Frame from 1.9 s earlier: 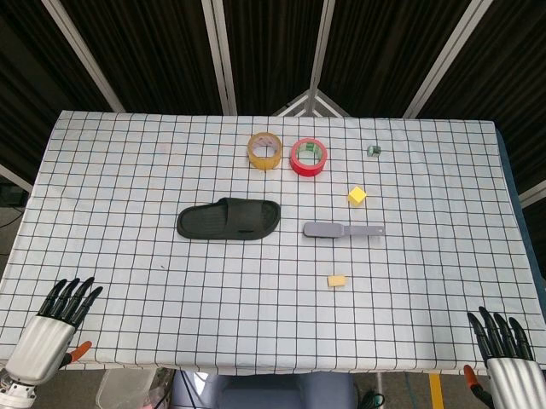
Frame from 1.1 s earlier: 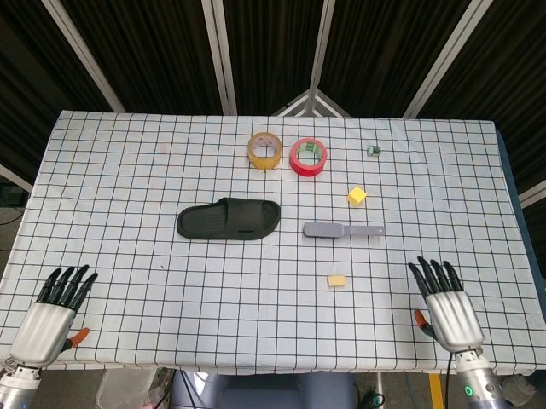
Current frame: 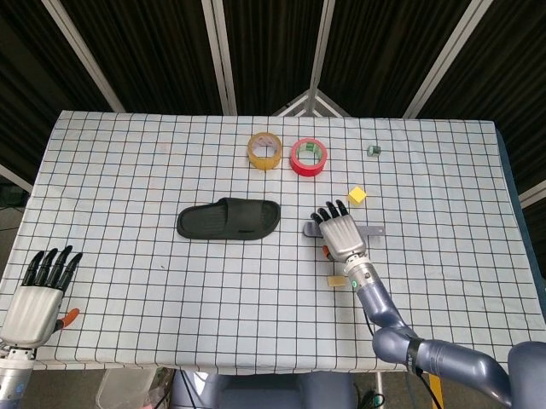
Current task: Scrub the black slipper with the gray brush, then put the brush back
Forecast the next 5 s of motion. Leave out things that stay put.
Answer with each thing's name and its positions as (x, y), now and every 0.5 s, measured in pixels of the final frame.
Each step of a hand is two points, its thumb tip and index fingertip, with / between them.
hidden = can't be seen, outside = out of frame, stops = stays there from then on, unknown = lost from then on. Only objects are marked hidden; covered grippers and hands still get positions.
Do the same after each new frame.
gray brush: (343, 230) (343, 230) (343, 230) (343, 231) (340, 231) (322, 227) (299, 218) (276, 217) (270, 217) (254, 216) (255, 219)
left robot hand: (78, 309)/(81, 253) (72, 304)/(72, 248) (73, 305)/(73, 249) (73, 305)/(73, 249) (81, 299)/(87, 251) (127, 270)/(141, 229) (167, 251)/(182, 215) stops
right robot hand: (324, 247)/(312, 215) (323, 239)/(312, 214) (324, 239)/(315, 216) (323, 239)/(316, 217) (318, 239)/(311, 217) (301, 236)/(293, 214) (277, 228)/(269, 204) (255, 227)/(247, 202) (249, 225)/(242, 200) (234, 225)/(224, 202) (236, 226)/(224, 203)

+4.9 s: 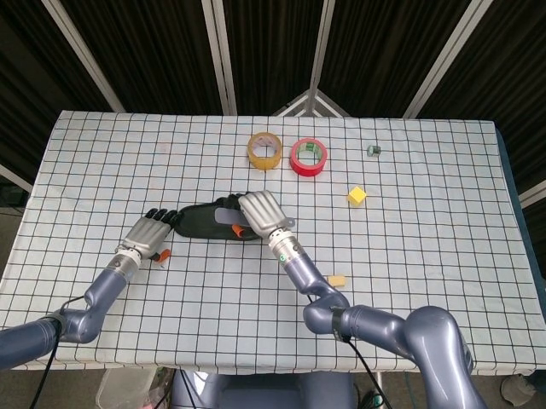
gray brush: (253, 219) (263, 221) (256, 224) (256, 224) (272, 220) (287, 213) (315, 211) (355, 227) (368, 238) stops
left robot hand: (169, 251)/(181, 215) (167, 250)/(180, 215) (167, 250)/(179, 215) (166, 250)/(178, 215) (165, 251)/(177, 215) (168, 256)/(181, 213) (165, 264)/(178, 212) (144, 275)/(156, 220) (133, 280)/(145, 224) (126, 284)/(135, 228) (109, 296)/(110, 238)
right robot hand: (234, 226)/(222, 203) (243, 228)/(235, 205) (236, 233)/(228, 210) (237, 233)/(229, 210) (253, 228)/(246, 206) (268, 222)/(260, 199) (295, 220)/(287, 197) (335, 234)/(329, 211) (350, 244)/(339, 215) (350, 247)/(334, 212) (365, 259)/(350, 219)

